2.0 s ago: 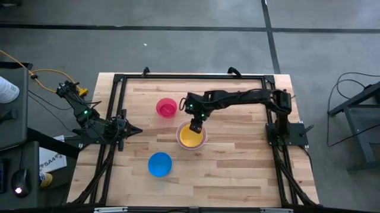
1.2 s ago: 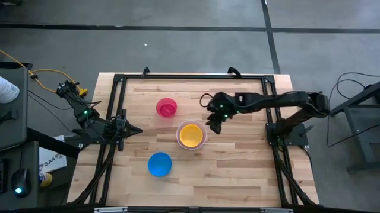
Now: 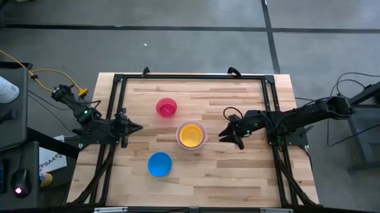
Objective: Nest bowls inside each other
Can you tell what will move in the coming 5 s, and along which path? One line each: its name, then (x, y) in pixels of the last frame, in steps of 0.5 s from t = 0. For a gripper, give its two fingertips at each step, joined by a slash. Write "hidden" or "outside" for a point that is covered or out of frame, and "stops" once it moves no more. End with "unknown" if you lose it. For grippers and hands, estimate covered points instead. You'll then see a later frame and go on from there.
robot's left gripper: (143, 127)/(143, 127) (150, 123)/(150, 123) (157, 121)/(158, 121) (159, 120)/(159, 120) (159, 120)/(159, 120) (159, 120)/(159, 120) (159, 120)/(159, 120) (159, 122)/(159, 122) (155, 123)/(155, 124) (159, 118)/(159, 118) (164, 113)/(164, 116)
robot's right gripper: (219, 141)/(218, 137) (227, 151)/(225, 147) (235, 153)/(232, 150) (242, 157)/(239, 153) (243, 154)/(240, 150) (238, 146)/(236, 143) (234, 138)/(234, 134) stops

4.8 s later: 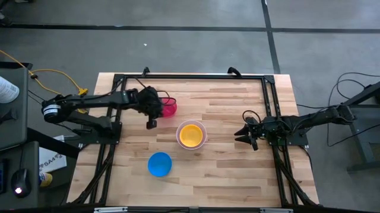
magenta bowl: (166, 108) (166, 108) (166, 108) (166, 108) (166, 108) (165, 108) (164, 108) (164, 108) (166, 109) (171, 112) (176, 115)
robot's left gripper: (164, 114)/(164, 116) (164, 113)/(164, 117) (163, 114)/(163, 117) (163, 115)/(163, 118) (164, 115)/(163, 118) (164, 117)/(164, 118) (164, 118)/(164, 119) (164, 118)/(164, 118) (165, 120)/(165, 120) (169, 119)/(169, 119) (173, 125)/(173, 125)

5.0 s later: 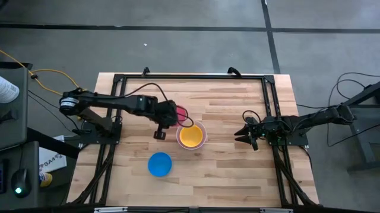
magenta bowl: (176, 115) (183, 122) (189, 128) (192, 132) (192, 134) stops
robot's left gripper: (173, 125)/(173, 125) (176, 134)/(176, 134) (185, 138)/(185, 138) (189, 141)/(189, 141) (189, 144)/(189, 144) (188, 147)/(188, 147) (190, 147)/(189, 148) (190, 144)/(188, 147) (188, 141)/(187, 144) (179, 141)/(177, 144) (168, 147)/(168, 151)

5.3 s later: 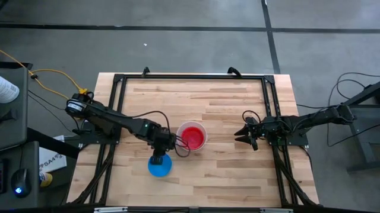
blue bowl: (160, 164) (160, 164) (160, 164) (160, 164) (159, 164) (159, 163) (158, 164) (157, 165) (156, 166) (162, 156) (171, 146)
robot's left gripper: (166, 150)/(166, 153) (165, 150)/(164, 153) (163, 152)/(162, 155) (161, 154)/(161, 157) (159, 153)/(158, 156) (159, 153)/(159, 157) (159, 153)/(159, 156) (159, 155)/(159, 155) (158, 155)/(158, 156) (163, 147)/(163, 147) (173, 132)/(173, 132)

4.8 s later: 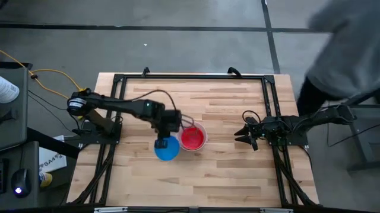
blue bowl: (167, 148) (176, 143) (185, 134) (187, 134) (188, 135) stops
robot's left gripper: (170, 137)/(170, 137) (180, 132)/(180, 132) (189, 124)/(189, 124) (190, 124)/(190, 124) (192, 126)/(192, 126) (194, 126)/(194, 126) (193, 127)/(193, 127) (191, 128)/(191, 129) (191, 127)/(191, 129) (194, 126)/(193, 129) (194, 124)/(193, 126)

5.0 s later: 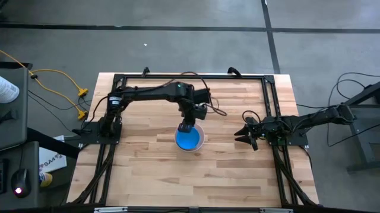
robot's left gripper: (194, 124)/(193, 126) (184, 121)/(183, 124) (173, 126)/(172, 129) (168, 133)/(166, 135) (165, 144)/(164, 147) (160, 152)/(158, 154) (154, 150)/(153, 152) (153, 149)/(151, 151) (155, 143)/(154, 146) (156, 135)/(155, 138) (153, 135)/(153, 138)

